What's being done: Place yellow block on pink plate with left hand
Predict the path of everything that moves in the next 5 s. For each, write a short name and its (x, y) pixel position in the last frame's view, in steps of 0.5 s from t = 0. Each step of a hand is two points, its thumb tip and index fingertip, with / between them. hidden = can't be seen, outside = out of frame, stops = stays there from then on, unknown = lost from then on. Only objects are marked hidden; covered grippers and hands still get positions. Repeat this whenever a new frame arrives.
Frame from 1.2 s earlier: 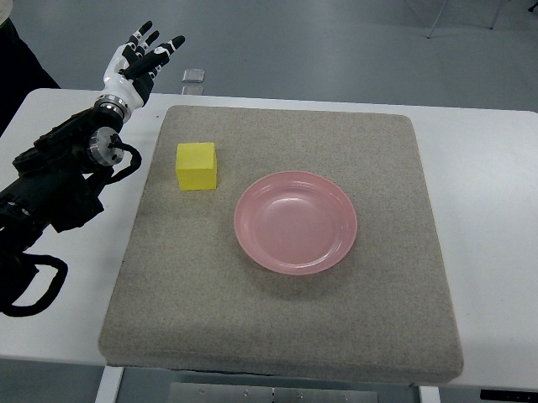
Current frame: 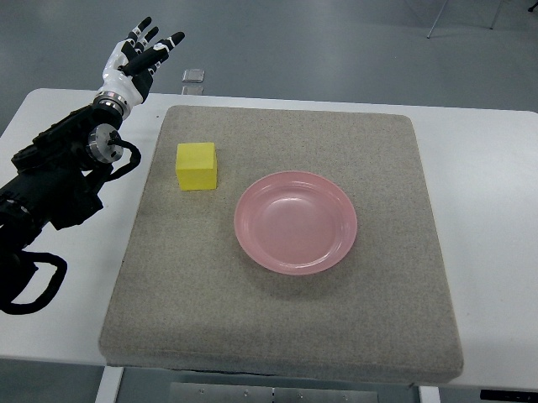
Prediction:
yellow block: (197, 166) (197, 166) (197, 166) (197, 166) (197, 166) (197, 166) (197, 166) (197, 166) (194, 167) (199, 158) (239, 172)
black and white robot hand: (183, 34)/(150, 18) (183, 35)/(149, 19) (183, 36)/(150, 20) (196, 39)/(164, 16) (221, 68)/(200, 27) (217, 121)/(223, 66) (188, 161)/(220, 105) (181, 180)/(223, 132) (186, 176)/(214, 148) (192, 165)/(218, 139) (230, 180)/(261, 156)

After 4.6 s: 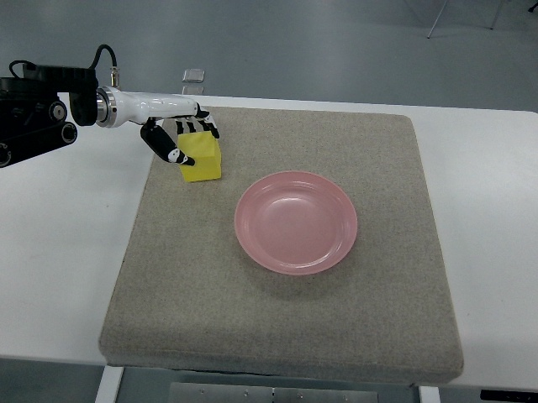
yellow block: (199, 156) (246, 175) (277, 198) (284, 211) (284, 214) (285, 217) stops
black and white robot hand: (193, 163)/(219, 138) (236, 183)/(268, 159) (265, 207)/(301, 184) (273, 219)/(308, 198) (263, 210)/(302, 183) (248, 194)/(293, 157) (233, 176)/(282, 130) (185, 133)/(221, 79) (165, 79)/(163, 35) (148, 35)/(116, 4) (137, 23)/(100, 0)

